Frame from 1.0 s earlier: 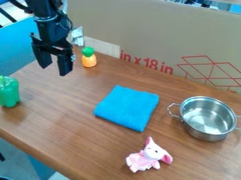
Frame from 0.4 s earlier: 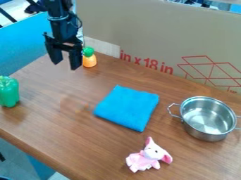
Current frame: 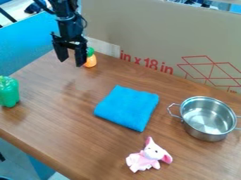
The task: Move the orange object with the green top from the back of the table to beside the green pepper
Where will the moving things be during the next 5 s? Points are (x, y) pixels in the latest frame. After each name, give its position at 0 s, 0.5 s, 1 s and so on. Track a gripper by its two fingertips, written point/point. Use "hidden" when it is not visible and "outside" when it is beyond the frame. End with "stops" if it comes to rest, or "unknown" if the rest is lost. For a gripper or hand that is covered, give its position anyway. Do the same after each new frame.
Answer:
orange toy pineapple with green top: (89, 58) (89, 58) (89, 58) (89, 58) (88, 59) (85, 60) (74, 58) (54, 71) (46, 77) (43, 78) (43, 78)
black robot gripper: (64, 60)/(80, 65) (71, 58)/(86, 62) (75, 58)/(90, 62) (78, 59)/(92, 62) (81, 62)/(93, 64) (79, 62)/(90, 65) (67, 61)/(79, 65) (46, 73)/(60, 78) (36, 79)/(51, 83) (32, 81)/(49, 85) (33, 82)/(50, 85)

